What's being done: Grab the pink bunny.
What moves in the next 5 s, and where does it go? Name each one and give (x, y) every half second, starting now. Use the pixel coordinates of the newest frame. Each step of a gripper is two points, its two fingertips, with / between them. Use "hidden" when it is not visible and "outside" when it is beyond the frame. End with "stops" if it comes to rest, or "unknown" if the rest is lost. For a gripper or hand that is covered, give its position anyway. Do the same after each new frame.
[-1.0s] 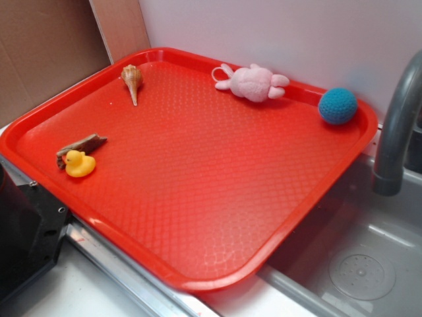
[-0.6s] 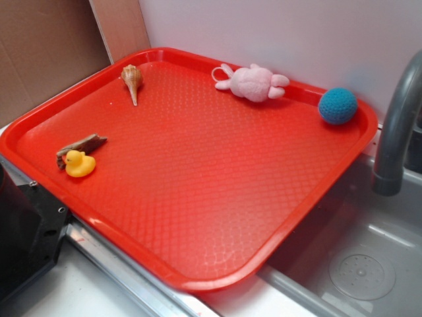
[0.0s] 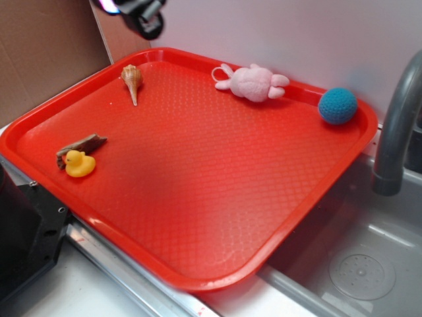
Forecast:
pink plush bunny: (253, 83) (253, 83) (253, 83) (252, 82) (251, 80) (245, 85) (245, 91) (245, 91) (245, 91) (239, 93) (206, 60)
black robot gripper: (112, 11)/(150, 36) (179, 28)/(208, 66) (226, 57)/(248, 94) (234, 66)/(252, 99) (241, 75)/(256, 104) (218, 72)/(233, 101) (165, 42)/(188, 71) (195, 48)/(225, 53) (215, 83)/(257, 80) (223, 104)/(251, 105) (196, 74)/(217, 77)

